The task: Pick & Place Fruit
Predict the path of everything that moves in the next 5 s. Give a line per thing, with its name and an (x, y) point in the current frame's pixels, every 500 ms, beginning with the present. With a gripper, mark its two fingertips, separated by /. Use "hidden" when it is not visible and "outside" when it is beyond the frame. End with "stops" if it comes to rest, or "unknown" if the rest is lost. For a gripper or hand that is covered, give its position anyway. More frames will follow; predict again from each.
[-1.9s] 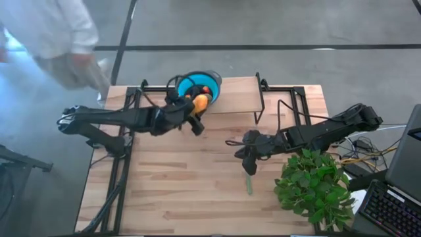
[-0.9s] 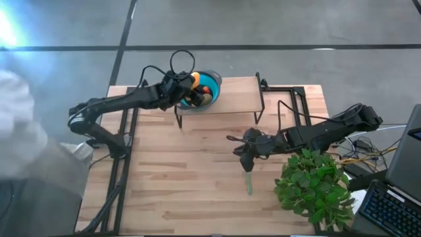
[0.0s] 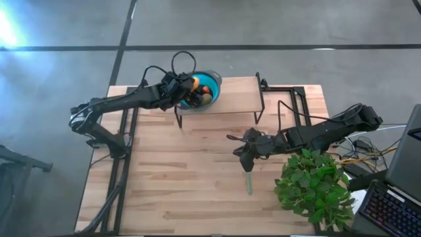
robot's left gripper: (187, 80)/(197, 87) (186, 73)/(197, 81) (185, 82)/(194, 93) (184, 109)/(192, 122) (182, 130)/(187, 143) (180, 142)/(182, 156) (180, 142)/(182, 156) (180, 142)/(181, 156) (180, 143)/(181, 157) stops
robot's right gripper: (234, 153)/(234, 152) (233, 155)/(234, 154) (235, 155)/(235, 154) (238, 163)/(240, 162) (245, 170)/(246, 169) (244, 179)/(249, 177) (242, 181)/(251, 179) (245, 183)/(252, 181) (248, 183)/(254, 181) stops

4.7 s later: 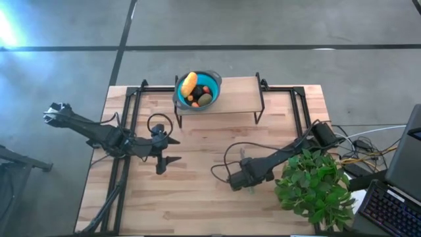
green-handled knife: (247, 171) (247, 171) (246, 172) (241, 176) (236, 180) (230, 182) (225, 183) (222, 184) (219, 183) (217, 182) (215, 181)
robot's left gripper: (180, 143)/(181, 157) (180, 145)/(180, 160) (177, 153)/(176, 167) (178, 160)/(177, 173) (185, 163)/(183, 176) (195, 168)/(192, 181) (210, 170)/(206, 184) (218, 173)/(215, 186) (218, 177)/(215, 187) (215, 179)/(212, 186) (211, 182)/(210, 183)
robot's right gripper: (250, 184)/(253, 183) (251, 184)/(253, 183) (249, 185)/(251, 184) (244, 187)/(246, 187) (239, 189)/(241, 188) (234, 191)/(236, 190) (233, 192)/(234, 191) (232, 192)/(233, 191) (232, 191)/(232, 190) (229, 187)/(230, 185) (228, 185)/(229, 184)

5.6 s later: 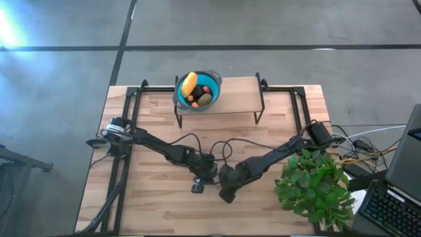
green-handled knife: (212, 179) (210, 179) (208, 180) (206, 179) (201, 172) (197, 163) (199, 159) (200, 157) (200, 155) (203, 153) (214, 151)
robot's left gripper: (209, 185)/(209, 185) (207, 186)/(207, 186) (208, 183)/(208, 183) (205, 179)/(205, 179) (198, 171)/(198, 171) (196, 161)/(196, 161) (198, 156)/(198, 156) (199, 156)/(199, 156) (199, 154)/(199, 155) (200, 147)/(199, 153) (194, 135)/(194, 145)
robot's right gripper: (226, 187)/(228, 185) (224, 188)/(227, 182) (226, 187)/(229, 180) (226, 184)/(228, 179) (222, 178)/(224, 175) (215, 173)/(216, 165) (213, 167)/(215, 158) (217, 164)/(218, 159) (218, 162)/(218, 161) (221, 162)/(221, 161) (232, 160)/(232, 159)

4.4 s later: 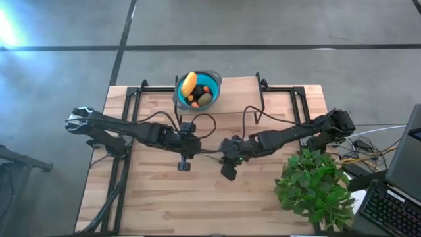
green-handled knife: (201, 154) (211, 152) (222, 149) (231, 144) (233, 135) (235, 123) (238, 110) (241, 98) (234, 97) stops
robot's left gripper: (200, 148)/(199, 152) (197, 140)/(196, 150) (188, 125)/(189, 135) (182, 118)/(184, 128) (180, 113)/(183, 123) (170, 100)/(174, 110) (168, 98)/(172, 108) stops
robot's right gripper: (219, 162)/(220, 161) (229, 161)/(229, 160) (239, 157)/(239, 156) (247, 153)/(247, 152) (248, 146)/(248, 146) (244, 131)/(245, 131) (248, 111)/(249, 111) (240, 111)/(240, 111) (231, 112)/(232, 112) stops

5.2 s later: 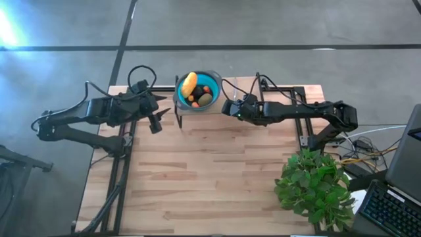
robot's left gripper: (166, 98)/(170, 108) (166, 98)/(170, 108) (166, 98)/(170, 108) (166, 98)/(170, 108) (168, 102)/(171, 112) (172, 113)/(173, 115) (173, 123)/(173, 124) (167, 128)/(167, 128) (161, 128)/(161, 128) (165, 131)/(165, 131) (165, 131)/(166, 132)
robot's right gripper: (233, 110)/(233, 110) (232, 109)/(235, 110) (233, 109)/(235, 110) (236, 109)/(238, 110) (237, 105)/(241, 105) (235, 98)/(238, 98) (235, 99)/(236, 98) (235, 98)/(235, 98) (235, 98)/(235, 98) (236, 99)/(236, 99) (262, 101)/(262, 101)

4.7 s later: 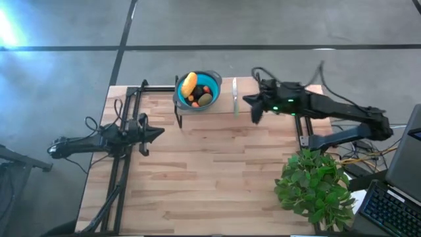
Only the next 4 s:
robot's right gripper: (242, 98)/(242, 98) (269, 108)/(269, 108) (266, 127)/(266, 127) (269, 132)/(269, 132) (268, 137)/(268, 137) stops

